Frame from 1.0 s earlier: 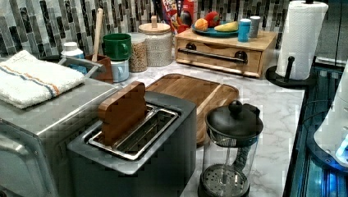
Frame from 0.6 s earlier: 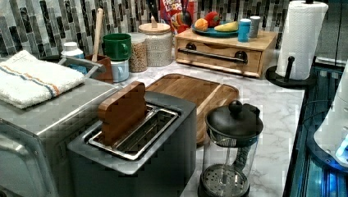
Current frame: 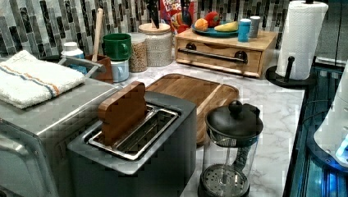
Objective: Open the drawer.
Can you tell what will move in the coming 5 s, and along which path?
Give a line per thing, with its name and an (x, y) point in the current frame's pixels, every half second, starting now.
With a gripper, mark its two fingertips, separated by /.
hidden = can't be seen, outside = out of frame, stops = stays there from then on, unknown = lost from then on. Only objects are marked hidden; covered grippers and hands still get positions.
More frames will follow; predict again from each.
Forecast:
black robot gripper: (158, 28)/(185, 22) (170, 36)/(188, 27) (184, 41)/(197, 32) (191, 38)/(204, 30) (193, 38)/(205, 29) (189, 44)/(201, 35) (192, 54)/(203, 44) (202, 63)/(212, 53) (204, 68)/(214, 57) (202, 69)/(214, 57) (200, 69)/(214, 57)

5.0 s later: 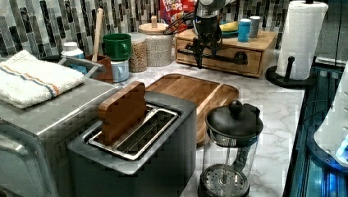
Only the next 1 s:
wooden drawer with black handle: (218, 56) (213, 62) (209, 67)
black robot gripper: (200, 69)/(214, 57) (188, 79)/(202, 67) (176, 90)/(191, 77)

